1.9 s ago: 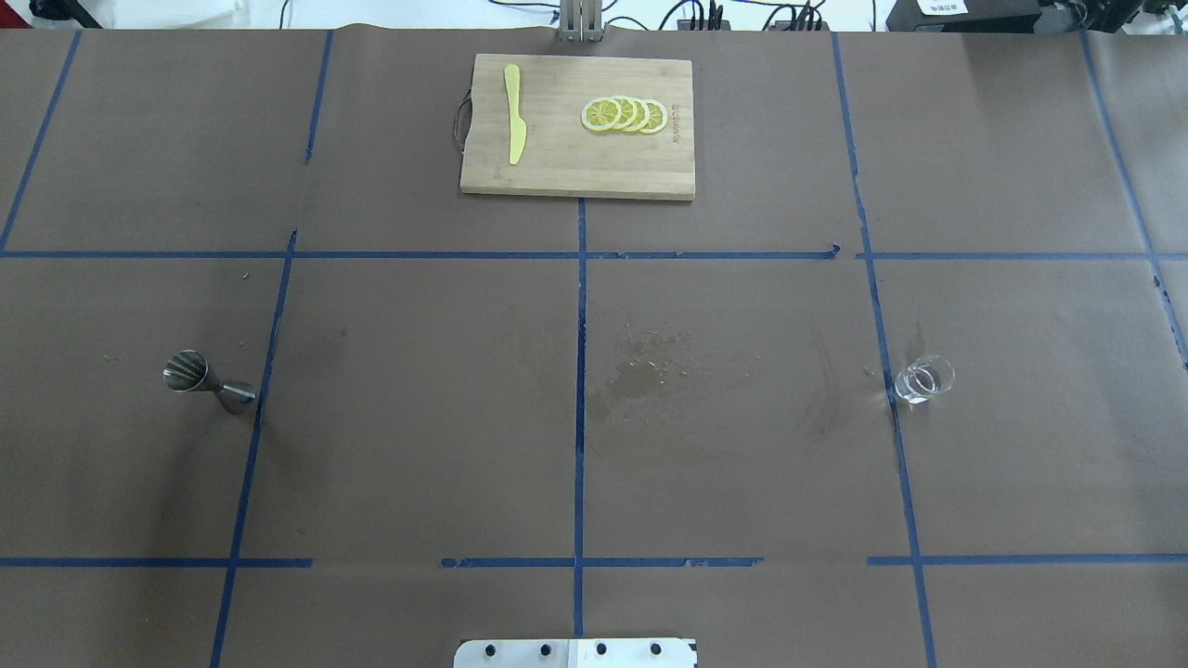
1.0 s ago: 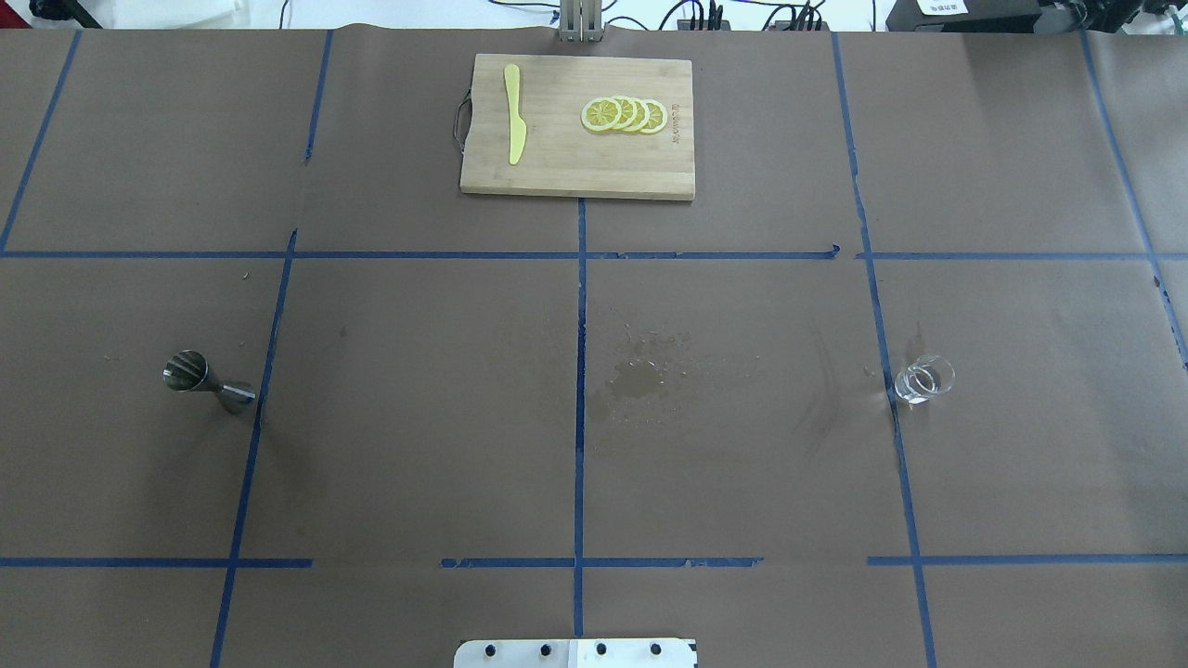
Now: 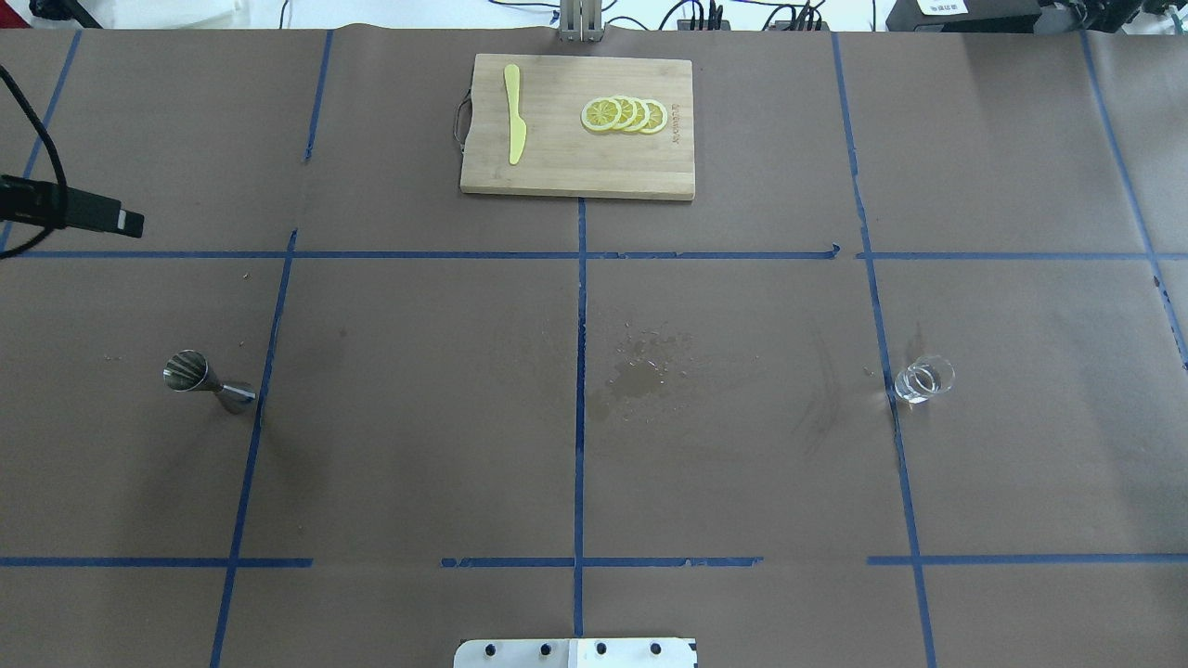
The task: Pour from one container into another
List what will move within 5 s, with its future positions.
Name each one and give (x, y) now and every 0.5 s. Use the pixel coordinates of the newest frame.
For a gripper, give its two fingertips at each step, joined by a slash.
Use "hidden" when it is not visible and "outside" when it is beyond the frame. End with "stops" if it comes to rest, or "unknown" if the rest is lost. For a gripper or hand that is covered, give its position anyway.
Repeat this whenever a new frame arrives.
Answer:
robot's left gripper: (68, 219)/(141, 229) (133, 385)/(216, 371) (143, 489)/(225, 470) (134, 468)/(212, 447) (159, 446)/(231, 428) (174, 443)/(245, 426) (178, 431)/(249, 416) (171, 398)/(240, 382) (186, 367)/(251, 352) (179, 353)/(243, 338) (177, 355)/(240, 341)
robot's right gripper: outside outside outside outside (1153, 358)/outside (1106, 360)/(1176, 375) (1046, 376)/(1117, 387) (1017, 391)/(1087, 401) (1008, 397)/(1078, 407) (1001, 401)/(1070, 412) (998, 401)/(1067, 412)

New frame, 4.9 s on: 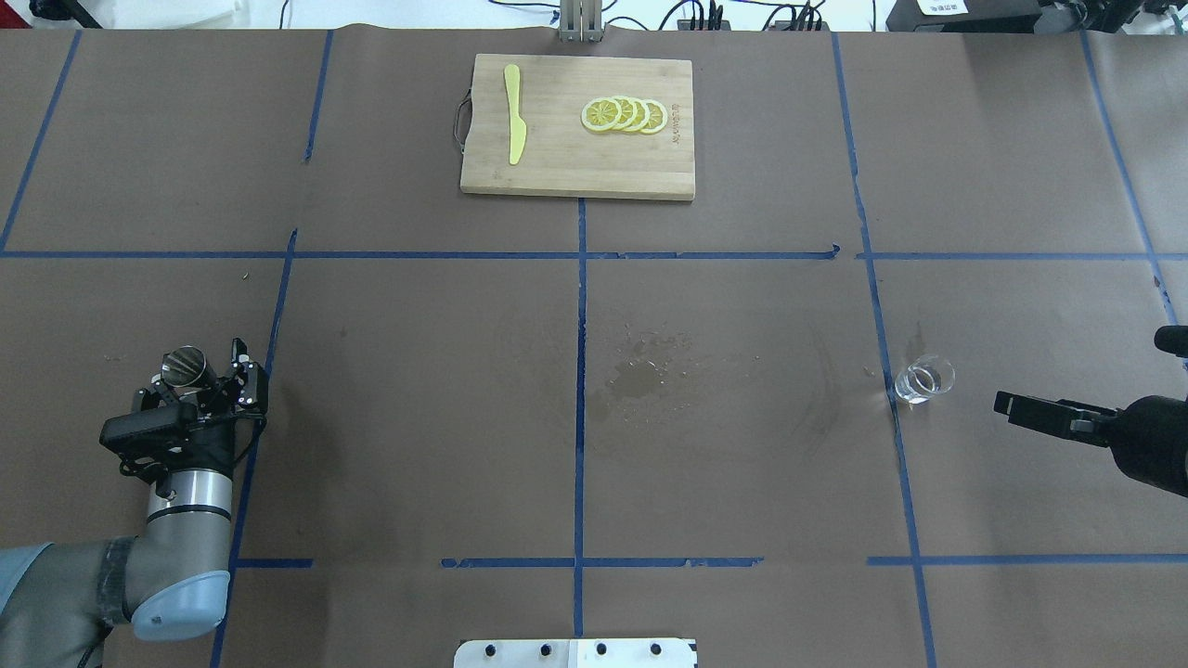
steel double-cone jigger: (206, 379) (208, 380) (208, 381) (208, 382) (208, 382) (207, 378) (199, 364) (180, 329) (181, 298) (214, 296) (267, 283)
robot's left gripper: (177, 354)/(240, 341) (183, 354)/(244, 341) (190, 359)/(249, 346) (193, 361)/(250, 350) (199, 362)/(249, 352) (206, 357)/(236, 351) (202, 348)/(218, 344) (168, 313)/(185, 309) (193, 281)/(210, 277) (238, 281)/(254, 280) (298, 258)/(315, 261)
robot's right gripper: (998, 401)/(1067, 412) (999, 399)/(1067, 410) (999, 399)/(1067, 410) (999, 399)/(1067, 410) (998, 400)/(1066, 411) (997, 400)/(1065, 412) (996, 401)/(1064, 413) (984, 404)/(1053, 413) (973, 410)/(1043, 416) (973, 409)/(1043, 415) (982, 400)/(1053, 405)

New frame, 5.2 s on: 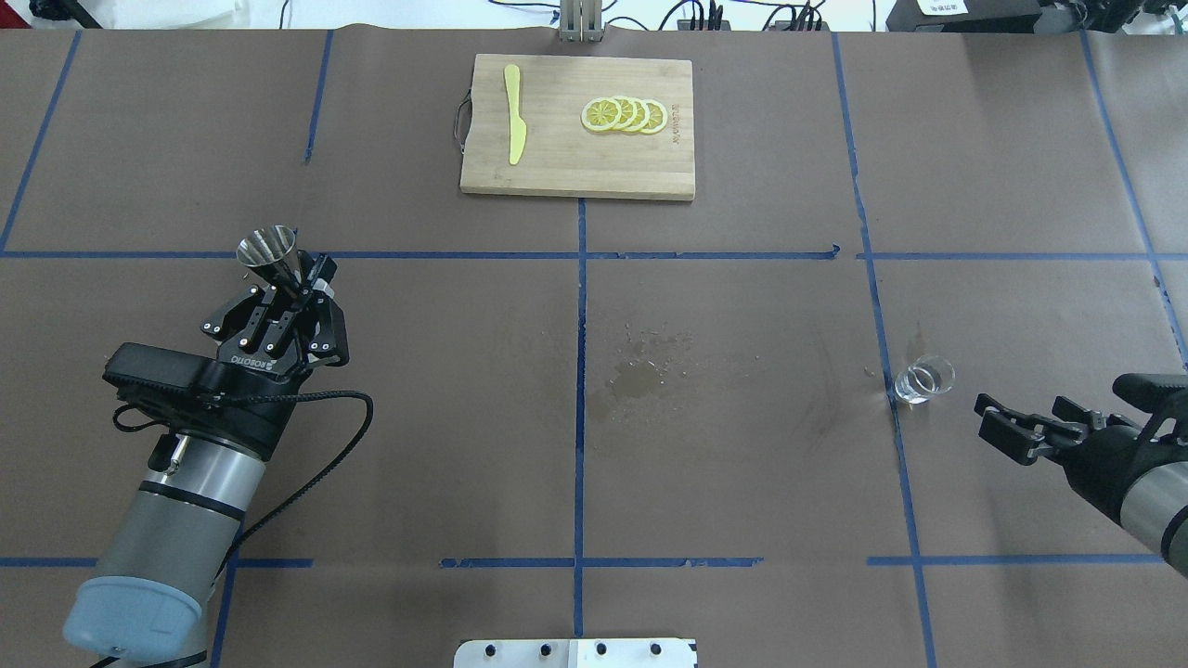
robot's right gripper: (978, 401)/(1051, 403) (926, 411)/(1001, 406) (904, 406)/(978, 401) (893, 403)/(965, 397) (894, 385)/(966, 381) (884, 373)/(955, 371) (883, 373)/(952, 371) (884, 370)/(949, 369) (884, 369)/(950, 368) (880, 368)/(942, 367) (893, 358)/(929, 358)

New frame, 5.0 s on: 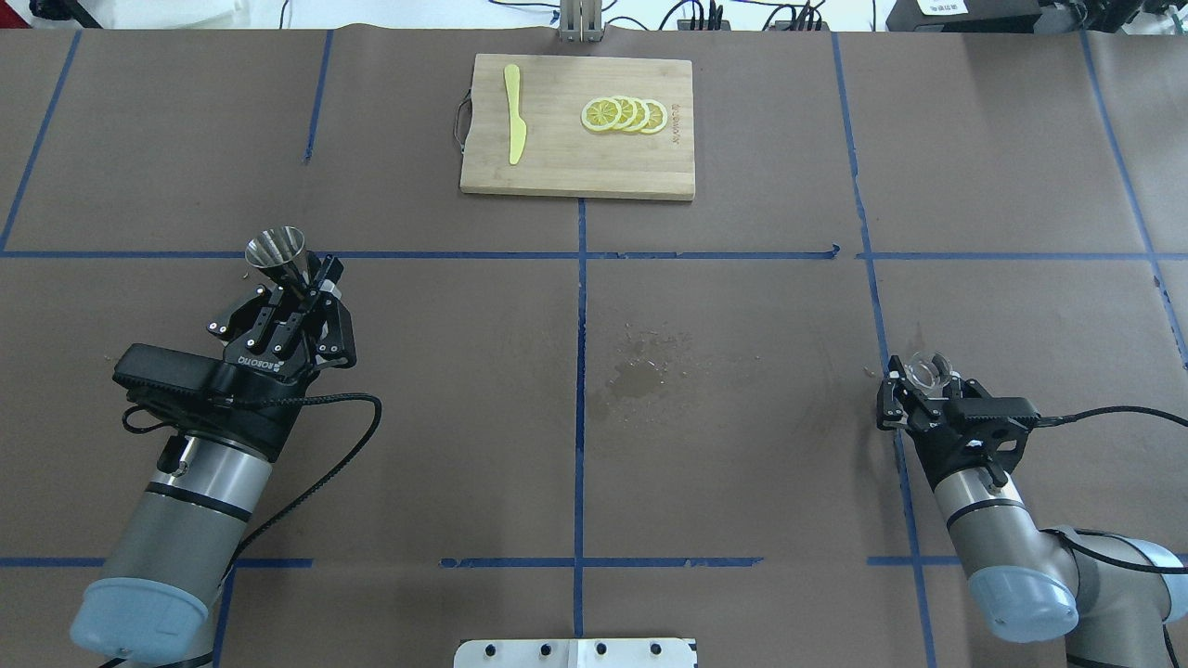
steel double-cone jigger: (297, 278) (328, 294) (388, 319) (477, 356) (545, 367) (565, 366) (576, 361) (587, 352) (603, 339) (622, 333) (631, 334)
small clear glass cup: (921, 375) (906, 354) (886, 330) (825, 297) (769, 283) (750, 275) (739, 268) (731, 262) (730, 263) (715, 261) (709, 258)
robot's left gripper: (318, 255)/(336, 259) (320, 257)/(338, 260) (408, 296)/(426, 302) (497, 346)/(511, 356) (564, 363)/(577, 376) (582, 360)/(595, 372) (587, 353)/(599, 364) (599, 341)/(611, 353) (615, 326)/(627, 337) (633, 322)/(645, 334) (641, 323)/(653, 335)
robot's right gripper: (893, 358)/(929, 358) (888, 347)/(927, 345) (852, 316)/(893, 309) (791, 288)/(832, 273) (734, 278)/(774, 256) (708, 269)/(749, 244) (697, 260)/(738, 233) (697, 261)/(736, 231) (696, 263)/(735, 232) (682, 259)/(721, 228) (679, 257)/(718, 226)

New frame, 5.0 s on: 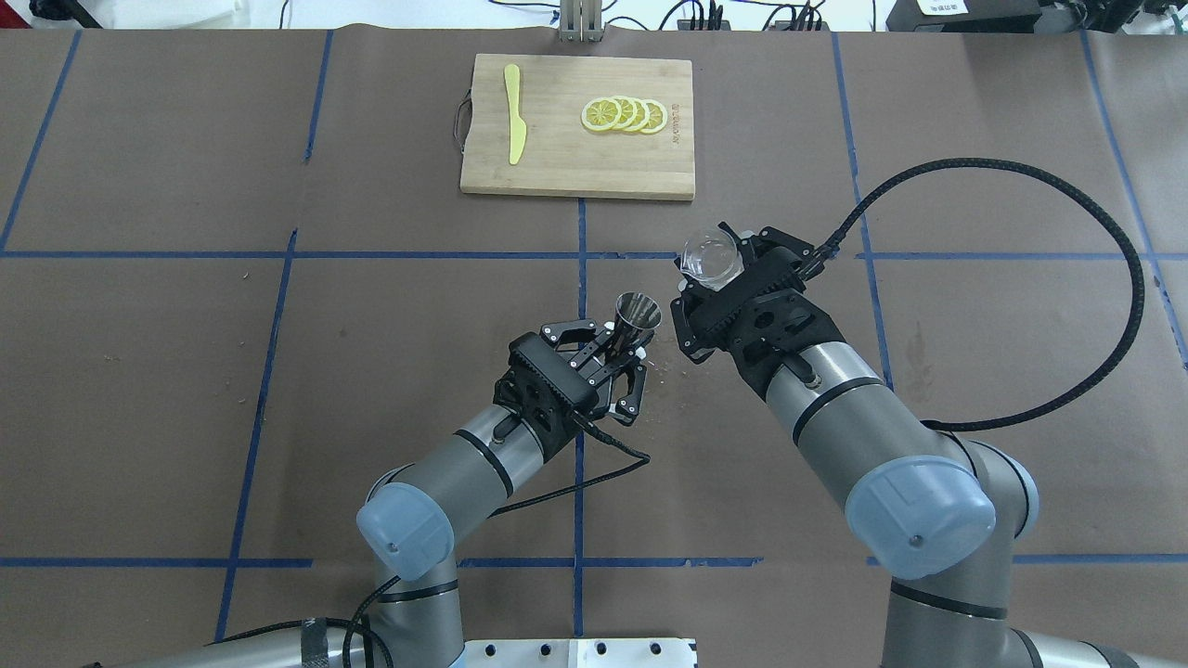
small clear glass cup: (709, 258) (701, 255) (709, 249) (707, 252) (701, 259) (696, 261) (692, 263) (688, 265) stops

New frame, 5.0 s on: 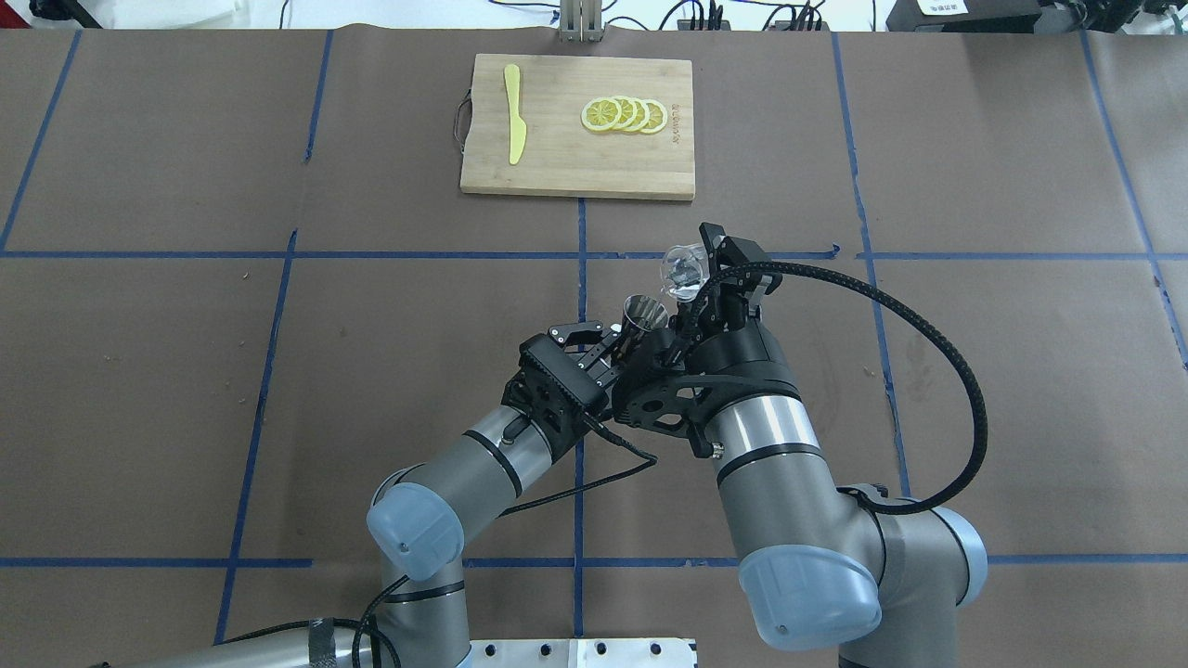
steel double-cone jigger: (637, 336) (637, 336) (637, 336) (637, 336) (637, 336) (635, 336) (634, 336) (624, 335) (588, 325) (502, 286) (438, 258)
small clear glass cup: (687, 273) (683, 276) (681, 276) (679, 276) (668, 276) (667, 274) (669, 267) (689, 259) (719, 260) (738, 269) (752, 276)
robot's left gripper: (647, 326)/(659, 337) (646, 326)/(659, 337) (646, 326)/(659, 337) (646, 326)/(659, 337) (646, 326)/(659, 337) (647, 326)/(659, 338) (644, 327)/(656, 338) (641, 325)/(654, 337) (609, 315)/(623, 326) (518, 283)/(533, 291) (417, 224)/(434, 229)
robot's right gripper: (682, 260)/(705, 223) (679, 264)/(701, 228) (679, 265)/(701, 231) (677, 264)/(698, 230) (664, 265)/(686, 229) (660, 263)/(685, 228) (658, 251)/(690, 217) (666, 241)/(711, 212) (686, 238)/(738, 218) (695, 247)/(748, 233) (728, 260)/(779, 246)

